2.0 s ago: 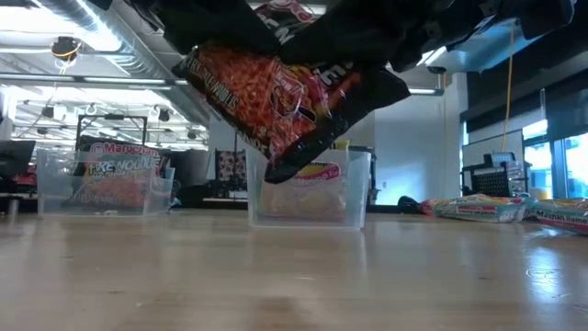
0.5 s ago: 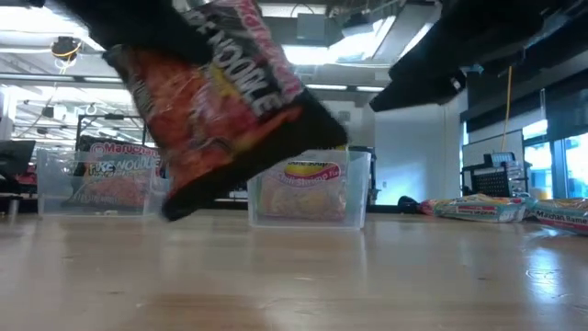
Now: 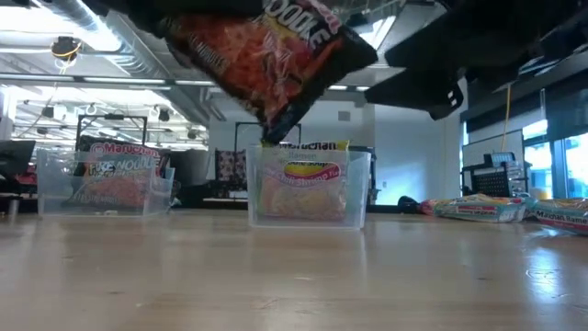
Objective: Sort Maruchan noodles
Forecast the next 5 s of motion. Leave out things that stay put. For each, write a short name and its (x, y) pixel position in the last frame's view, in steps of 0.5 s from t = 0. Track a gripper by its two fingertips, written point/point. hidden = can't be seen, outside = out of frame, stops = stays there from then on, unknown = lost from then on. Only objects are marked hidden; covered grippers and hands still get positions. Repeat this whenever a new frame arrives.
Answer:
black Fire Noodle packet: (268, 48) (280, 5) hidden hidden hidden (250, 52) (228, 44) (229, 45) (190, 39) (150, 33) (125, 69)
robot's left gripper: (266, 32)/(263, 9) outside outside outside outside outside (253, 14)/outside (252, 49)/(243, 16) (238, 51)/(231, 33) (165, 30)/(161, 18) (136, 65)/(133, 62)
robot's right gripper: (382, 61)/(366, 96) outside/(321, 43) outside/(296, 16) outside outside (261, 78)/(263, 84) (246, 63)/(248, 71) (246, 63)/(248, 72) (248, 48)/(252, 70) outside/(313, 26) (341, 14)/(322, 46)

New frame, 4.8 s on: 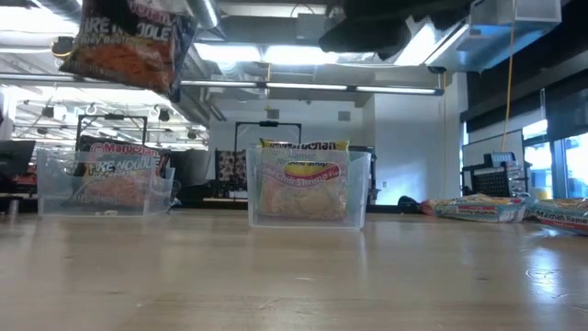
black Fire Noodle packet: (130, 44) (119, 107) (121, 151) (117, 160) (98, 173) stops
robot's left gripper: (139, 40)/(135, 35) (131, 102)/(128, 102) (129, 144)/(126, 145) (130, 144)/(126, 146) (130, 143)/(127, 146) (161, 109)/(162, 106) (203, 32)/(193, 3) (186, 43)/(168, 6) (229, 52)/(232, 32) (193, 97)/(205, 93) (177, 148)/(190, 149)
robot's right gripper: (342, 14)/(323, 45) (342, 15)/(323, 47) (342, 15)/(322, 47) (341, 15)/(322, 47) (341, 15)/(322, 47) (337, 19)/(321, 49) (361, 8)/(338, 44) (442, 26)/(427, 51) (397, 85)/(398, 92) (363, 116)/(370, 114) (339, 118)/(343, 119)

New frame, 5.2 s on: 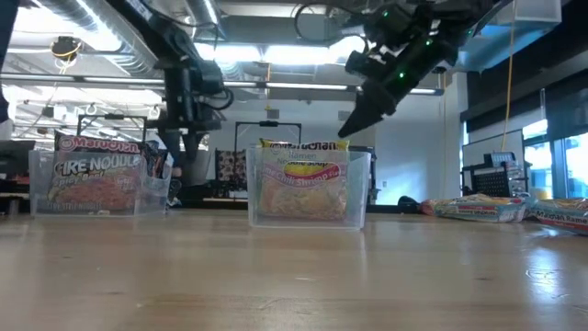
black Fire Noodle packet: hidden hidden hidden hidden (182, 187) (203, 185) (205, 184) (211, 181) (211, 177) (179, 175) (154, 172)
robot's left gripper: (179, 161)/(191, 162) (171, 182)/(182, 185) (167, 189)/(175, 191) (170, 189)/(170, 189) (214, 170)/(215, 170) (239, 164)/(239, 164) (246, 160)/(246, 160) (257, 155)/(257, 155) (263, 145)/(263, 145) (232, 141)/(232, 141) (221, 133)/(221, 133)
robot's right gripper: (338, 136)/(341, 135) (336, 150)/(337, 149) (333, 148)/(335, 147) (333, 148)/(335, 147) (333, 148)/(335, 147) (334, 149)/(335, 148) (335, 149)/(336, 148) (335, 148)/(336, 147) (331, 141)/(330, 141) (335, 134)/(331, 136) (355, 112)/(338, 120)

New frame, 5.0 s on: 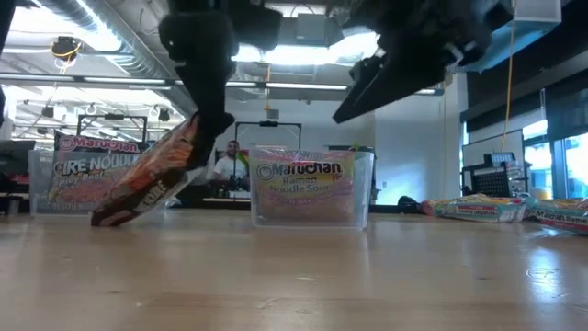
black Fire Noodle packet: (154, 172) (174, 165) (192, 179) (208, 208) (211, 214) (212, 215) (212, 215) (212, 216) (269, 220) (261, 221) (246, 221)
clear plastic bin: (311, 188) (305, 189) (300, 190) stops
robot's left gripper: (221, 133)/(221, 133) (231, 124)/(231, 124) (267, 107)/(267, 106) (237, 120)/(231, 118) (196, 136)/(192, 134) (190, 136)/(196, 128) (200, 147)/(206, 141) (188, 184)/(191, 182) (221, 220)/(218, 225) (231, 206)/(228, 212) (156, 209)/(131, 212)
robot's right gripper: (355, 112)/(338, 120) (349, 179)/(332, 172) (347, 186)/(345, 169) (362, 157)/(354, 148) (341, 169)/(331, 159) (315, 184)/(308, 170) (309, 195)/(302, 183) (308, 194)/(304, 186) (296, 156)/(310, 170) (307, 184)/(325, 223) (297, 186)/(313, 234)

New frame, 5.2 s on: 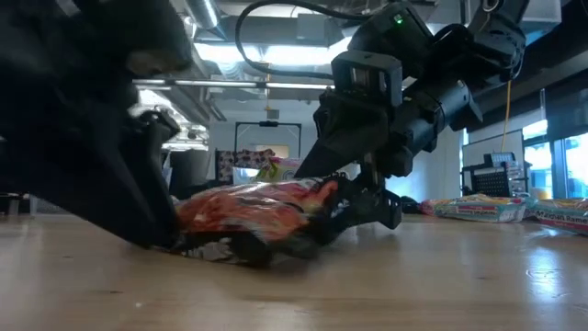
black Fire Noodle packet: (253, 220) (272, 206) (292, 193) (303, 180) (304, 169) (305, 158) (305, 155) (305, 157) (285, 157) (260, 156) (177, 124)
robot's left gripper: (179, 237)/(163, 247) (219, 231)/(212, 240) (242, 216)/(238, 223) (207, 148)/(197, 145) (252, 86)/(252, 65) (259, 58)/(258, 23) (300, 77)/(303, 34) (303, 116)/(308, 84) (300, 135)/(303, 115) (271, 130)/(269, 120) (164, 97)/(156, 93)
robot's right gripper: (295, 184)/(312, 232) (287, 151)/(300, 212) (276, 157)/(287, 201) (285, 149)/(286, 165) (282, 138)/(281, 152) (289, 130)/(285, 143) (294, 137)/(290, 146) (292, 134)/(287, 143) (292, 136)/(288, 145) (326, 79)/(307, 109) (396, 72)/(369, 97)

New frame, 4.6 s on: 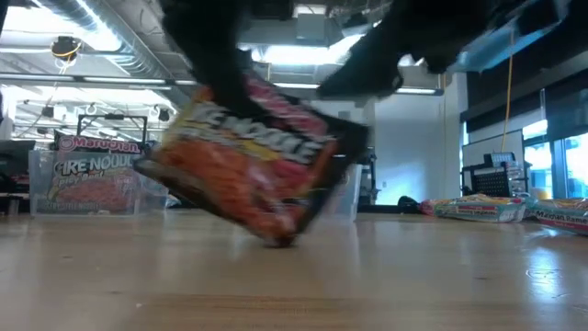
black Fire Noodle packet: (255, 156) (157, 116) (111, 86) (96, 120) (106, 142) (102, 160) (88, 165) (77, 161) stops
clear plastic bin: (98, 183) (98, 183) (98, 183) (98, 183) (101, 184) (96, 183) (88, 183) (80, 183) stops
robot's left gripper: (247, 127)/(244, 118) (154, 88)/(147, 84) (112, 61)/(110, 55) (92, 107)/(90, 105) (105, 127)/(105, 128) (97, 147)/(97, 148) (72, 144)/(72, 141) (133, 84)/(135, 71) (200, 71)/(200, 48) (220, 149)/(226, 145) (251, 143)/(260, 141)
robot's right gripper: (345, 60)/(321, 93) (397, 78)/(370, 101) (397, 71)/(369, 96) (397, 70)/(368, 95) (396, 69)/(368, 94) (397, 61)/(367, 90) (396, 61)/(368, 91) (388, 68)/(365, 94) (380, 65)/(364, 89) (372, 137)/(369, 135) (315, 138)/(314, 138)

